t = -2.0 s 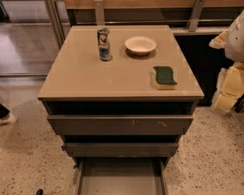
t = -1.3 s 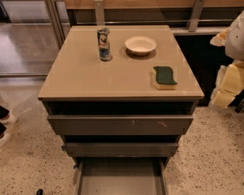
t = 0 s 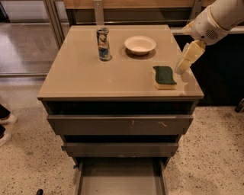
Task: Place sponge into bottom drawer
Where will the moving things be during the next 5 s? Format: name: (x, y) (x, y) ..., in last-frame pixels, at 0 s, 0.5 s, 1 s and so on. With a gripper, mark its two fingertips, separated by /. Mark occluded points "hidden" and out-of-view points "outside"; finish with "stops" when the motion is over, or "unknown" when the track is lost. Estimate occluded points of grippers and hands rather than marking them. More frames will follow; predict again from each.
green and yellow sponge: (164, 78) (164, 78) (164, 78) (164, 78) (165, 77) (165, 77) (165, 77) (168, 76) (171, 80) (173, 88) (173, 96)
robot gripper: (178, 72)/(182, 30) (168, 79)/(174, 40) (167, 85)/(173, 49) (166, 89)/(171, 55) (164, 88)/(168, 59) (162, 87)/(165, 63) (161, 87)/(164, 64) (165, 88)/(167, 62) (167, 93)/(169, 66) (170, 100)/(170, 72) (171, 110)/(169, 79)

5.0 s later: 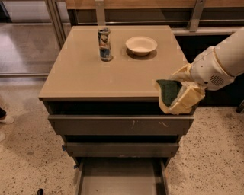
green and yellow sponge: (173, 96) (169, 118) (165, 139) (161, 153) (161, 154) (155, 164) (149, 171) (148, 172) (147, 175) (144, 178) (142, 182)
robot gripper: (171, 110)/(169, 79) (168, 134)/(166, 99) (164, 155)/(162, 121) (160, 168)/(159, 136) (159, 169)/(158, 137) (155, 179)/(153, 148) (149, 184)/(148, 157) (148, 185)/(147, 159) (147, 187)/(146, 162) (144, 189)/(143, 165) (141, 192)/(141, 169)

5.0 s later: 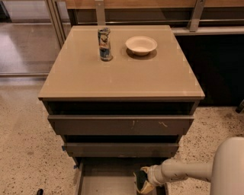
green and yellow sponge: (142, 182) (142, 184) (143, 185) (142, 187) (142, 188) (141, 187) (140, 182) stops
robot gripper: (141, 192)/(141, 169) (142, 193)/(141, 171) (143, 193)/(142, 173) (144, 193)/(141, 175) (145, 193)/(140, 176) (145, 193)/(139, 175) (143, 191)/(138, 171) stops

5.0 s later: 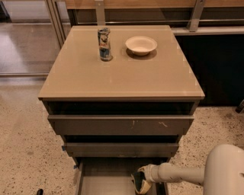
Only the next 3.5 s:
green and yellow sponge: (139, 182) (138, 183) (138, 183) (137, 183) (137, 183) (138, 177) (136, 177) (136, 178)
robot gripper: (141, 193)/(138, 170) (140, 193)/(137, 171) (138, 193)/(137, 171) (138, 193)/(136, 171) (138, 193)/(136, 171) (136, 187)/(138, 165) (136, 193)/(140, 160) (137, 193)/(142, 160)

